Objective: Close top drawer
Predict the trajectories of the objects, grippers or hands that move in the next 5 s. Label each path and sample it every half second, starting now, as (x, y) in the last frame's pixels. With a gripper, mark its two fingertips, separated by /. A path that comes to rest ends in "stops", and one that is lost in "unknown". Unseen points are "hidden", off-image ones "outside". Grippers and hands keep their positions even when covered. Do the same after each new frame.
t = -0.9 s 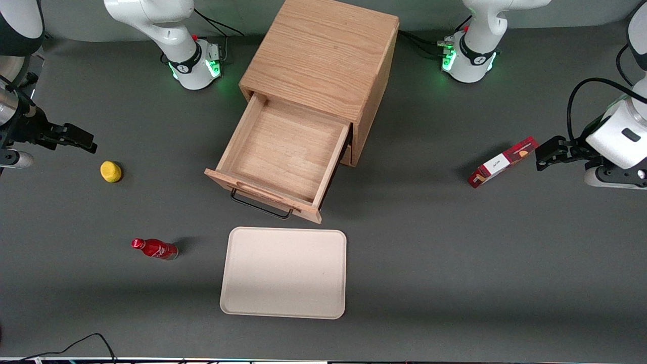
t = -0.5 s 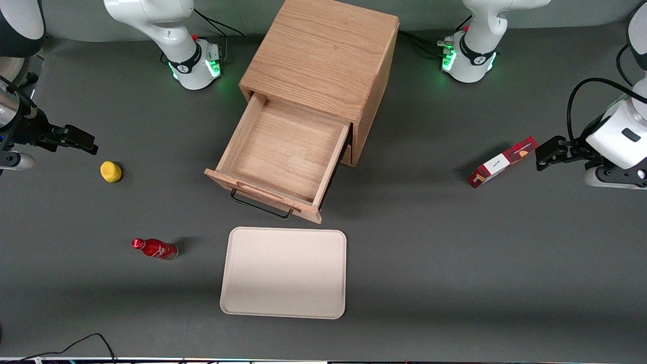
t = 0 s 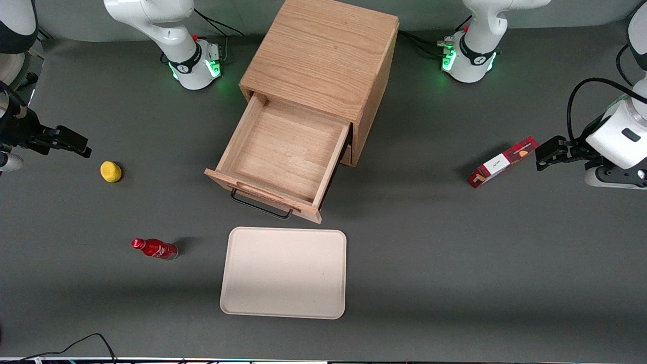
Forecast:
wooden top drawer: (282, 155) (282, 155) (282, 155) (282, 155) (282, 155) (282, 155) (282, 155) (283, 154) (286, 148) (289, 140) (292, 132)
gripper: (51, 152)/(89, 155) (53, 146)/(91, 147) (75, 179)/(114, 160) (165, 214)/(195, 184) (214, 220)/(228, 184) (226, 224)/(237, 188) (241, 230)/(250, 198) (249, 230)/(257, 199) (253, 228)/(261, 197) (261, 220)/(271, 190) (265, 207)/(275, 177)

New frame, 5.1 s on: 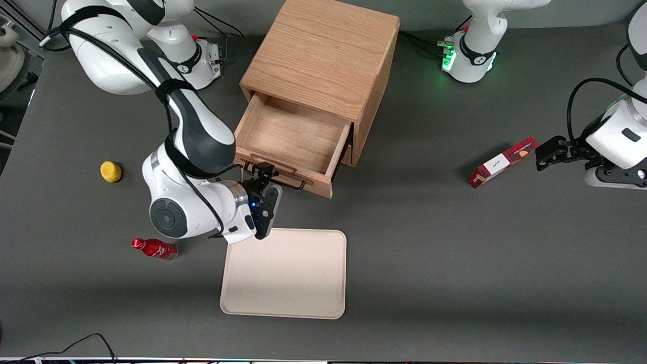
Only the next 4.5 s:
wooden top drawer: (293, 130) (298, 118) (304, 105) (312, 86) (314, 82) stops
gripper: (267, 204)/(276, 174) (272, 189)/(281, 159) (281, 175)/(291, 145) (292, 157)/(302, 127) (290, 148)/(300, 118) (290, 148)/(300, 119) (288, 151)/(299, 122) (281, 146)/(296, 116) (183, 112)/(217, 88) (75, 117)/(112, 107)

